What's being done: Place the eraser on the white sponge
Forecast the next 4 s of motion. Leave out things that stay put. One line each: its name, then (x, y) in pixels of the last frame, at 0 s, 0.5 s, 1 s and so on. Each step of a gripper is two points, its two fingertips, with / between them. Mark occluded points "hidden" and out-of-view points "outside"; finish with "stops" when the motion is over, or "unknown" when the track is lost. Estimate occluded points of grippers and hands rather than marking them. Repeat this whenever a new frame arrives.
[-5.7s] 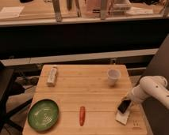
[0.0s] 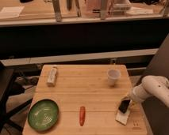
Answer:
robot's right gripper: (127, 105)/(124, 102) (127, 105)/(124, 102) (127, 104)/(124, 102) (127, 105)/(124, 102) (127, 104)/(124, 102) (127, 104)/(124, 102) (127, 105)/(123, 102) (132, 108)/(119, 98) (135, 110)/(119, 98)

